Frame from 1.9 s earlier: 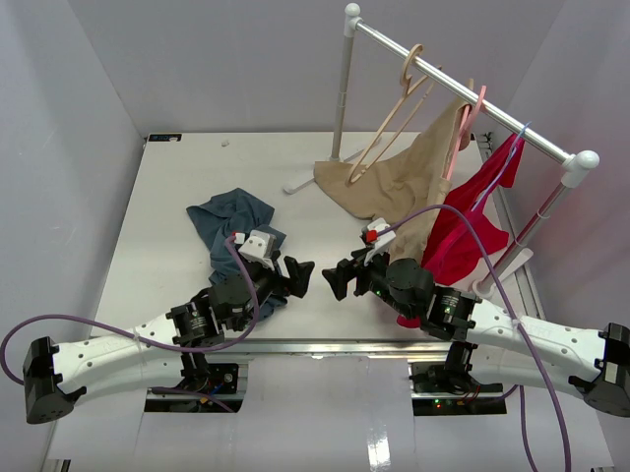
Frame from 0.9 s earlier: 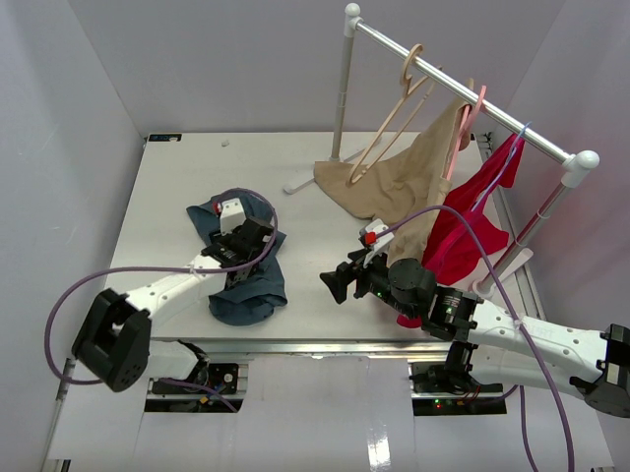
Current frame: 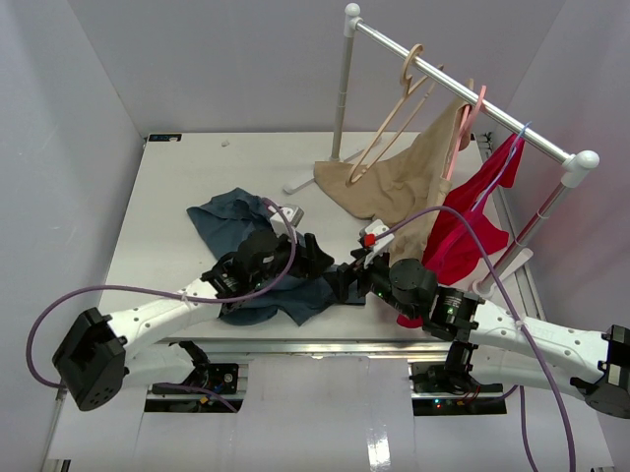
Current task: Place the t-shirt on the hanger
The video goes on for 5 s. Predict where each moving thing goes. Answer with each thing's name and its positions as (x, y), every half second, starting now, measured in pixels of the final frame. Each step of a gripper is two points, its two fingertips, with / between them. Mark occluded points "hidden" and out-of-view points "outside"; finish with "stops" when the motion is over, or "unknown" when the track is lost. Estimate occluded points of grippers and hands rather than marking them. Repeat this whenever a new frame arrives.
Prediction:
blue t-shirt: (262, 264) (264, 263) (265, 262) (267, 257) (272, 246) (273, 247) (274, 248) (275, 246) (274, 243) (265, 240) (272, 239)
robot's left gripper: (311, 251)/(332, 258) (233, 238)/(256, 229) (239, 262)/(245, 260) (251, 241)/(251, 241) (247, 220)/(267, 213) (225, 218)/(247, 209) (230, 243)/(248, 236) (245, 271)/(248, 269) (252, 228)/(252, 228) (243, 218)/(263, 213) (257, 256)/(274, 255)
robot's right gripper: (323, 273)/(349, 253) (291, 275)/(316, 252) (279, 327)/(295, 302) (293, 300)/(304, 289) (296, 285)/(306, 276) (289, 292)/(298, 285) (297, 291)/(308, 284) (303, 293)/(305, 291) (313, 277)/(313, 277) (303, 233)/(303, 233) (292, 214)/(292, 214)

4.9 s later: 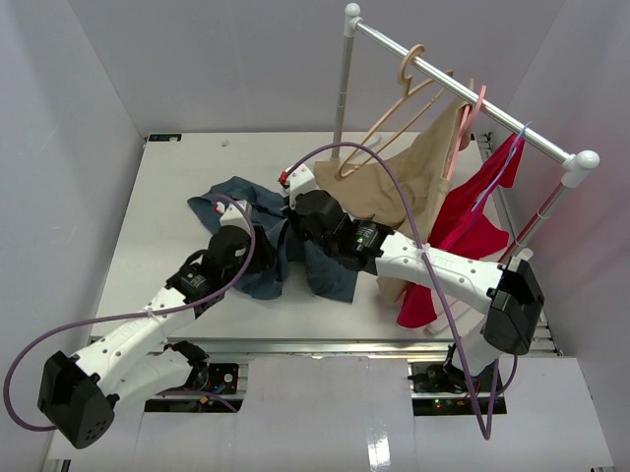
robot's left gripper: (256, 251)/(273, 249) (258, 269)/(276, 267) (261, 265)/(280, 262) (267, 259)/(276, 258) (258, 255)/(260, 254) (245, 257)/(268, 254) (263, 256)/(284, 257) (259, 260)/(279, 260) (258, 258)/(270, 257) (266, 255)/(266, 255) (246, 269)/(246, 269)
robot's right gripper: (292, 214)/(292, 214) (295, 225)/(295, 225) (298, 223)/(298, 223) (299, 226)/(299, 226) (306, 226)/(306, 226) (301, 229)/(301, 229) (293, 219)/(293, 219) (292, 221)/(292, 221) (294, 221)/(294, 221) (305, 226)/(305, 226) (304, 226)/(304, 226)

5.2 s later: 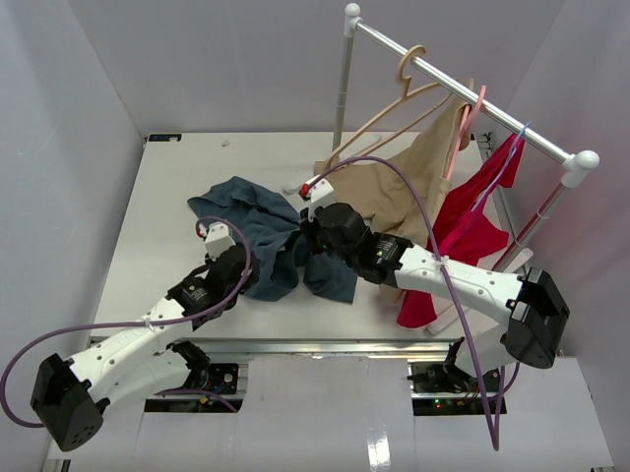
robot's left gripper: (237, 270)/(250, 266) (249, 268)/(271, 266) (259, 275)/(285, 275) (252, 270)/(270, 267) (254, 265)/(254, 265) (257, 265)/(257, 265) (257, 272)/(257, 272) (261, 272)/(261, 272) stops
robot's right gripper: (302, 228)/(302, 228) (293, 233)/(293, 233) (291, 226)/(291, 226) (291, 224)/(291, 224) (307, 225)/(307, 225) (309, 241)/(329, 231) (304, 177)/(338, 175) (333, 130)/(367, 140) (352, 134)/(375, 140) (365, 136)/(377, 138) (382, 136)/(383, 136)

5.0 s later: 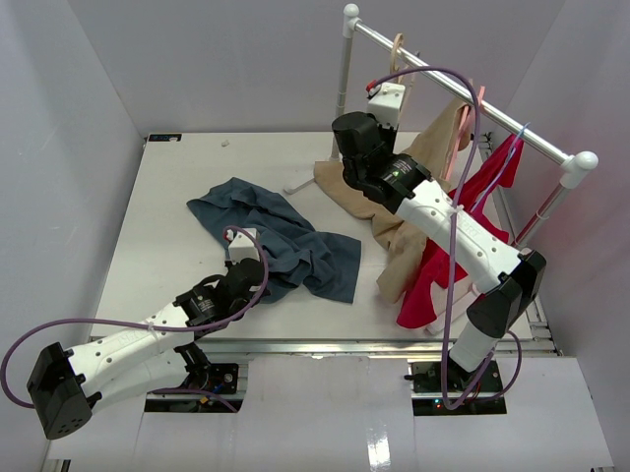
beige hanger: (396, 109) (392, 105) (358, 154) (344, 216) (341, 257) (341, 257) (336, 251) (312, 258) (298, 229) (298, 227) (310, 251)
robot's left gripper: (262, 272)/(262, 272) (262, 272)/(262, 272) (263, 253)/(263, 253) (256, 230)/(256, 230) (251, 221)/(251, 221) (252, 220)/(252, 220) (256, 222)/(256, 222) (273, 204)/(273, 204) (281, 197)/(281, 197) (274, 196)/(288, 200) (254, 176)/(269, 194)
robot's right gripper: (382, 136)/(383, 136) (387, 125)/(389, 125) (359, 170)/(361, 170) (378, 231)/(379, 230) (372, 285)/(373, 284) (371, 281)/(371, 280) (365, 267)/(366, 266) (341, 276)/(342, 275) (326, 249)/(327, 248) (320, 242)/(321, 241) (333, 270)/(333, 269)

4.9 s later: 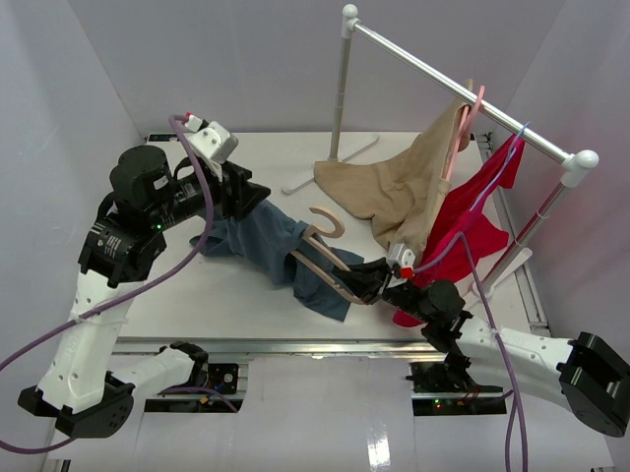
blue t-shirt: (276, 252) (276, 263) (274, 267) (264, 273) (266, 270) (266, 269) (264, 270) (261, 274) (262, 277) (264, 281) (267, 283)
beige hanger: (310, 249) (307, 268) (301, 275) (296, 277) (293, 275) (294, 273) (294, 274) (296, 280) (297, 274) (291, 262) (269, 239)
robot's left gripper: (253, 174)/(271, 190) (278, 218)/(283, 245) (277, 248)/(280, 275) (278, 275)/(278, 278) (278, 269)/(280, 284) (277, 264)/(281, 283) (268, 253)/(276, 280) (271, 259)/(277, 289) (275, 286)/(275, 289) (270, 274)/(271, 276) (250, 261)/(252, 263)
robot's right gripper: (332, 267)/(333, 266) (336, 282)/(336, 280) (334, 287)/(334, 285) (330, 284)/(330, 283) (330, 282)/(330, 280) (332, 279)/(332, 278) (334, 285)/(334, 283) (338, 286)/(338, 284) (341, 280)/(341, 278) (339, 256)/(348, 231) (326, 224)/(336, 212)

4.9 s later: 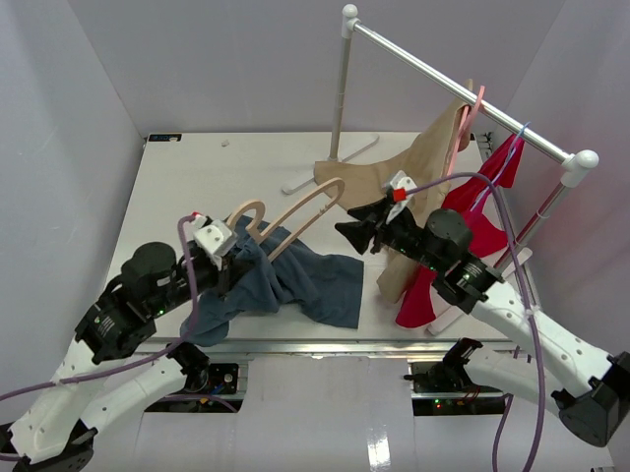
blue t-shirt: (268, 283) (264, 282) (265, 282) (266, 281) (267, 290) (265, 310) (263, 324) stops
beige hanger: (269, 239) (268, 238) (269, 250) (270, 263) (278, 277) (282, 290) (285, 299) (288, 296) stops
robot's left gripper: (253, 260)/(254, 262) (257, 261)/(258, 262) (255, 258)/(257, 260) (248, 278)/(249, 280) (260, 305)/(260, 308) (259, 313)/(259, 316) (261, 311)/(261, 314) (266, 306)/(266, 309) stops
robot's right gripper: (335, 224)/(347, 211) (286, 255)/(289, 251) (282, 271)/(291, 257) (312, 234)/(312, 234) (303, 230)/(310, 222) (321, 238)/(331, 225) (326, 284)/(328, 267) (308, 318)/(308, 312) (302, 327)/(301, 310) (285, 313)/(289, 290) (274, 308)/(274, 307)

